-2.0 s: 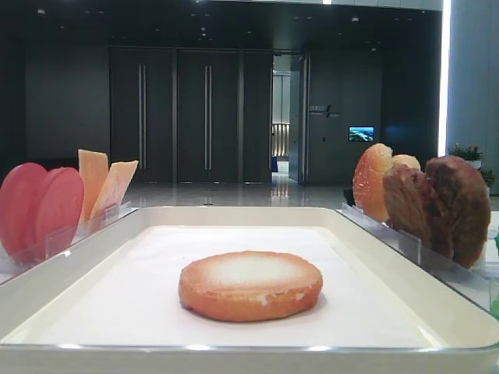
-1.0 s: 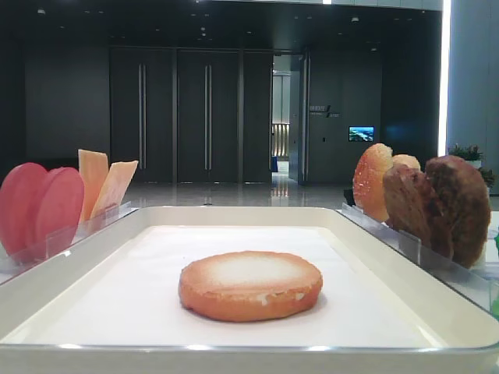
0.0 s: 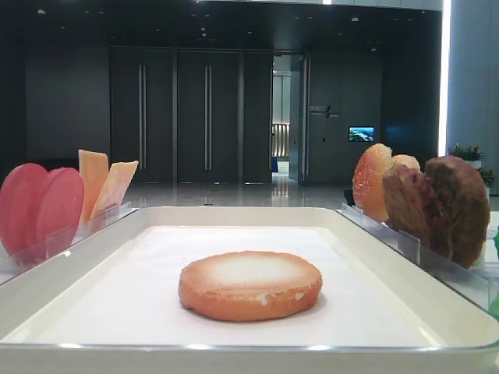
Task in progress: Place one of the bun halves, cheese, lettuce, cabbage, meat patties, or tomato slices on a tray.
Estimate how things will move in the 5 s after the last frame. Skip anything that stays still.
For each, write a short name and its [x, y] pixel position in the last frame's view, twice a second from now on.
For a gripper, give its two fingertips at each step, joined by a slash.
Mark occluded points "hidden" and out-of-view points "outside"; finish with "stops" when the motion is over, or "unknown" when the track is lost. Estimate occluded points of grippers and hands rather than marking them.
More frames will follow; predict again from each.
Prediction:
green lettuce leaf: [497, 244] [497, 244] [497, 244] [497, 244] [497, 244] [497, 244] [497, 244] [497, 244] [497, 217] [486, 119] [312, 44]

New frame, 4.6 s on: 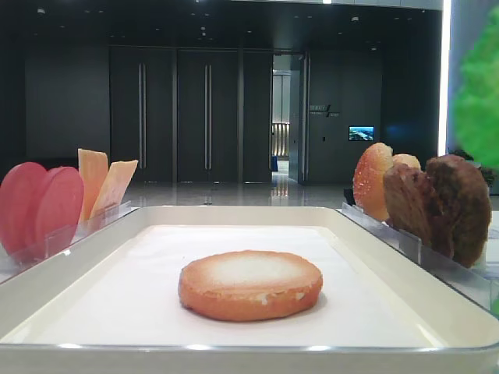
green lettuce leaf: [483, 97] [276, 35] [239, 87] [202, 140] [176, 188] [185, 220] [221, 235] [236, 236] [245, 238] [254, 265] [254, 266]
flat toasted bun half: [250, 285] [250, 285] [250, 285] [250, 285] [250, 285] [250, 285] [252, 285] [261, 284] stops
robot's right gripper: outside outside outside [161, 66]/[165, 69] [192, 122]/[195, 124] [207, 153]/[210, 155] [241, 183]/[244, 184] [264, 193]/[267, 194] [258, 190]/[283, 199] [286, 202]/[349, 215] [325, 161]/[389, 168]

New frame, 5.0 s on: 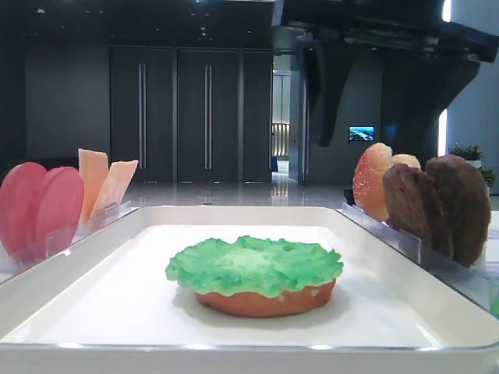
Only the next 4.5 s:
robot's right gripper: [328, 157]/[392, 163] [397, 114]/[462, 114] outside outside outside outside outside outside outside outside

